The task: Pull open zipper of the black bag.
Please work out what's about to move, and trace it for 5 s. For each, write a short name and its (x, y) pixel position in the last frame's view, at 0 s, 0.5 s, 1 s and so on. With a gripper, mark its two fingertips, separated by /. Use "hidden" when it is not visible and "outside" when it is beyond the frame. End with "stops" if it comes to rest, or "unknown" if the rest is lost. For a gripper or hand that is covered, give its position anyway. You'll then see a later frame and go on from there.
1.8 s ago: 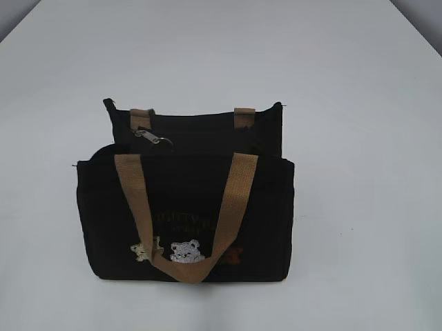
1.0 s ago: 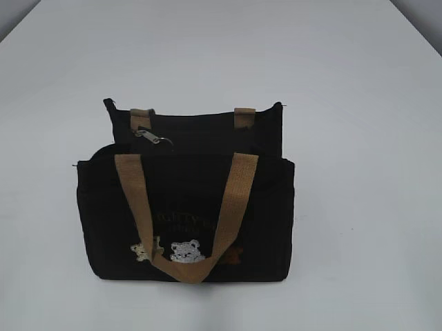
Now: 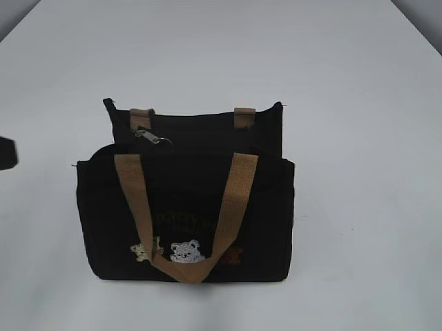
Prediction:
black bag with tan handles: (186, 197) (186, 197) (185, 196) (187, 196) (188, 197) (190, 197) (196, 194) (194, 191) (191, 189) (189, 191) (193, 189)
robot's left gripper: outside/(12, 161) (94, 124)/(116, 105) (132, 128)/(140, 123) (138, 124)/(140, 123) (138, 122)/(139, 121) (137, 122)/(139, 121) (140, 121)/(141, 120) (147, 118)/(149, 117) (143, 107)/(144, 105) stops
robot's right gripper: outside outside (381, 142)/(409, 116) (211, 113)/(228, 90) (160, 132)/(172, 113) (163, 155)/(171, 140) (177, 140)/(177, 139) (204, 125)/(204, 125) (181, 137)/(181, 137) (158, 146)/(162, 138) (167, 130)/(167, 130)

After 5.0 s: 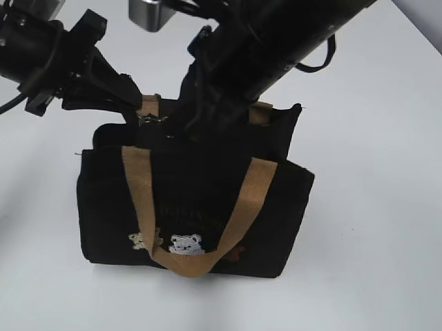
black bag with tan handles: (193, 189) (200, 190) (201, 190) (202, 188) (189, 192) stops
robot's left gripper: (143, 108)/(144, 107) (144, 110)/(146, 109) (144, 110)/(145, 108) (143, 108)/(144, 107) (106, 111)/(126, 101) outside outside stops
robot's right gripper: (173, 127)/(173, 127) (234, 127)/(234, 127) (298, 138)/(298, 138) (363, 130)/(363, 130) (345, 123)/(375, 117) (441, 237)/outside (223, 122)/outside outside stops

